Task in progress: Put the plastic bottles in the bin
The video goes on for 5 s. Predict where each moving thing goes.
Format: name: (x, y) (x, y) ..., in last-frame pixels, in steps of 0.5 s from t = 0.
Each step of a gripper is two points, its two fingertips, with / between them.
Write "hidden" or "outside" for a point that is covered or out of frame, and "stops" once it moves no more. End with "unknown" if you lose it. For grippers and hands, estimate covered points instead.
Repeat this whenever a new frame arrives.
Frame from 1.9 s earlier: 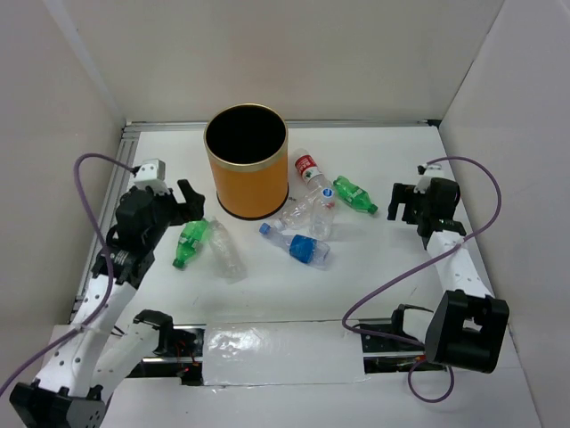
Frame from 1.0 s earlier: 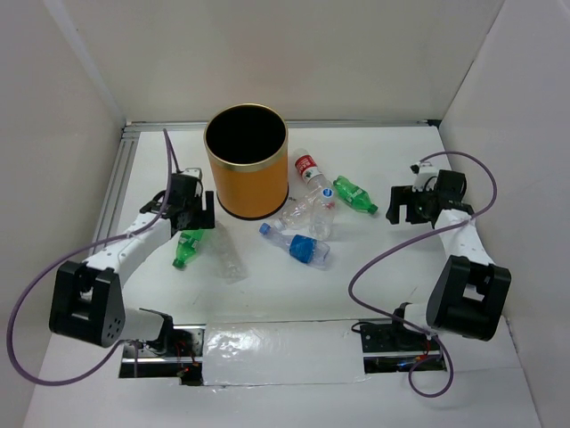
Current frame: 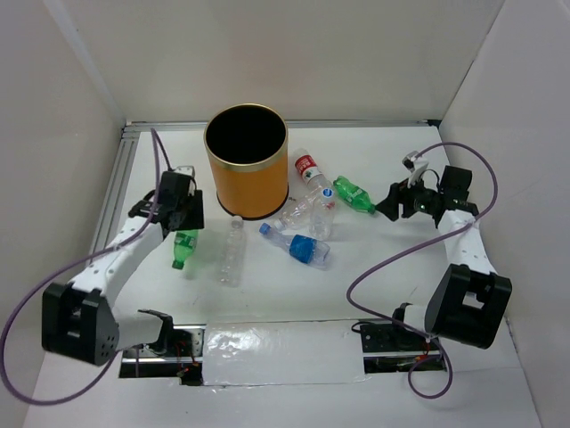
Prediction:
green plastic bottle: (186, 241) (205, 146) (237, 138) (252, 157) (247, 169) (247, 169) hidden hidden hidden hidden hidden
green plastic bottle: (354, 194) (354, 194) (354, 194) (355, 194) (357, 165) (347, 93) (236, 131) hidden hidden hidden hidden
clear bottle with white cap: (232, 251) (231, 251) (231, 251) (231, 251) (231, 251) (231, 251) (233, 244) (248, 174) (250, 115) (244, 150) (244, 152)
robot's left gripper: (180, 222)/(200, 221) (195, 125)/(215, 127) (231, 104)/(248, 101) (212, 120)/(243, 120) (215, 241)/(244, 243) (219, 258)/(248, 260) (224, 266)/(238, 266) (238, 213)/(255, 214) (243, 130)/(261, 129) (230, 133)/(263, 132) (245, 243)/(273, 237)
robot's right gripper: (376, 206)/(390, 197) (381, 198)/(385, 196) (374, 202)/(391, 189) (351, 193)/(361, 174) (350, 201)/(357, 189) (327, 95)/(336, 73) (231, 146)/(234, 121) (299, 108)/(303, 102) (341, 222)/(354, 200) (328, 229)/(335, 203) (317, 217)/(326, 194)

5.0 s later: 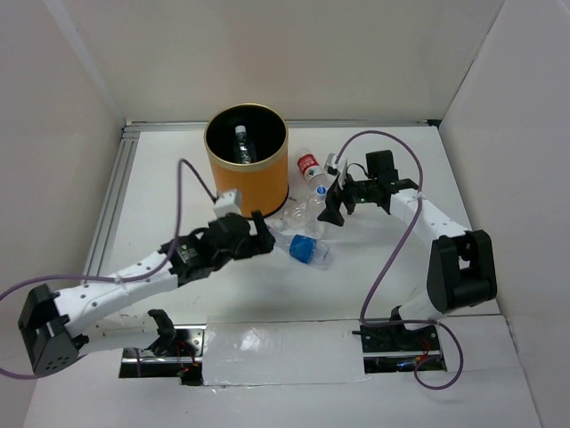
clear bottle with blue-and-white cap: (317, 212) (315, 196) (306, 144) (273, 150) (255, 152) hidden hidden hidden hidden hidden hidden
blue-label bottle: (297, 246) (295, 247) (298, 246) (300, 243) (300, 239) (299, 235) (265, 149) (248, 140) (245, 146) (242, 146) (239, 146)
clear bottle with white cap: (298, 212) (305, 214) (312, 220) (312, 220) (314, 218) (321, 209) (321, 209) (319, 207) (317, 200) (311, 187) (278, 87)
robot's left gripper: (245, 243)/(273, 237) (269, 262)/(289, 244) (279, 263)/(293, 239) (284, 254)/(295, 230) (287, 244)/(296, 220) (292, 236)/(292, 236) (264, 123)/(265, 122) (214, 131)/(239, 119) (196, 149)/(228, 140) (228, 218)/(257, 217) (233, 257)/(260, 257)
robot's right gripper: (317, 217)/(326, 194) (309, 204)/(311, 193) (305, 124)/(307, 105) (245, 136)/(250, 109) (303, 141)/(315, 114) (333, 194)/(343, 171) (333, 208)/(342, 185) (307, 210)/(322, 194) (309, 208)/(331, 197) (313, 212)/(325, 204) (291, 111)/(301, 92)

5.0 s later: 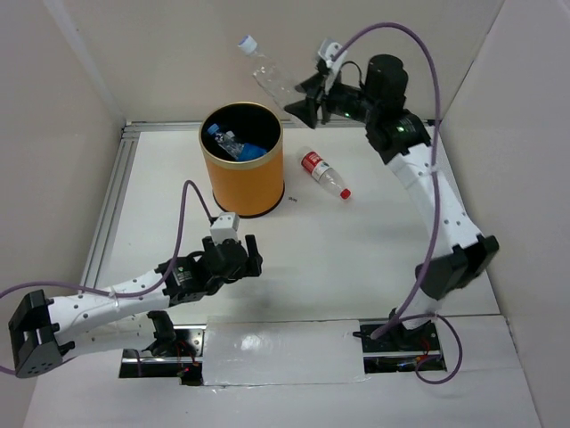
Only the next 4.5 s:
clear bottle with white cap: (275, 78) (258, 106) (241, 132) (241, 132) (241, 132) (240, 132) (238, 131) stops
red-label bottle: (322, 172) (322, 172) (322, 172) (324, 165) (329, 145) (297, 93) (246, 93) (233, 98) (251, 114) (250, 126)
robot's left gripper: (234, 258)/(261, 258) (233, 265)/(260, 264) (232, 268)/(260, 267) (233, 271)/(261, 270) (234, 272)/(262, 271) (235, 268)/(263, 267) (232, 269)/(259, 268) (229, 272)/(257, 270) (232, 271)/(259, 269) (239, 262)/(268, 264)
robot's right gripper: (283, 107)/(293, 89) (243, 137)/(256, 116) (311, 130)/(330, 111) (314, 178)/(331, 162) (324, 178)/(331, 171) (281, 100)/(289, 87) (245, 102)/(252, 90) (224, 109)/(231, 95) (247, 114)/(261, 89) (307, 127)/(335, 112)

